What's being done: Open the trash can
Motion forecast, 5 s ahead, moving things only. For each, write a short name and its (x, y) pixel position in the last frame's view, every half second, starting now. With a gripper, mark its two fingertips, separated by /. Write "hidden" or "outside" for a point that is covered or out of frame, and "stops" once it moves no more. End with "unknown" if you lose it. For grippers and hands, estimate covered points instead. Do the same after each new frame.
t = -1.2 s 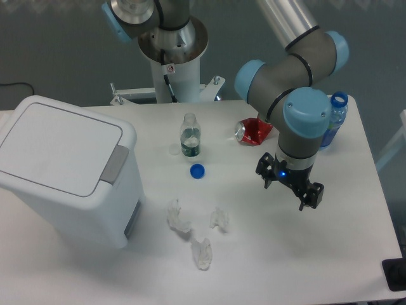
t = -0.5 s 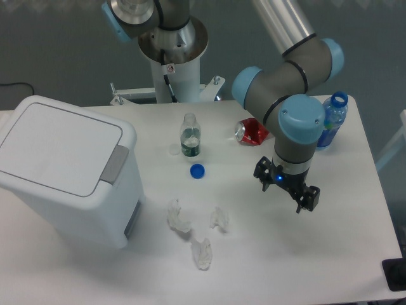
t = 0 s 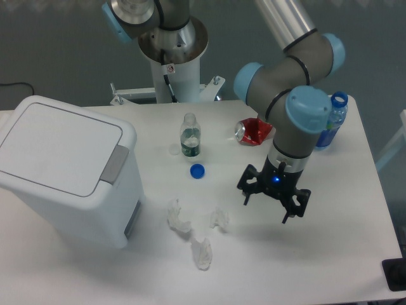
white trash can lid: (58, 149) (58, 149) (58, 149) (58, 149) (58, 149) (58, 149) (58, 149) (57, 148) (45, 137) (13, 108) (11, 108)
gripper: (285, 220)/(250, 204) (254, 219)/(220, 208) (199, 213)/(194, 212) (154, 191)/(154, 190) (126, 168)/(125, 168) (117, 165)/(117, 165) (117, 168)/(116, 168) (117, 169)/(117, 169) (118, 169)/(117, 169) (129, 172)/(115, 165) (220, 172)/(175, 154)

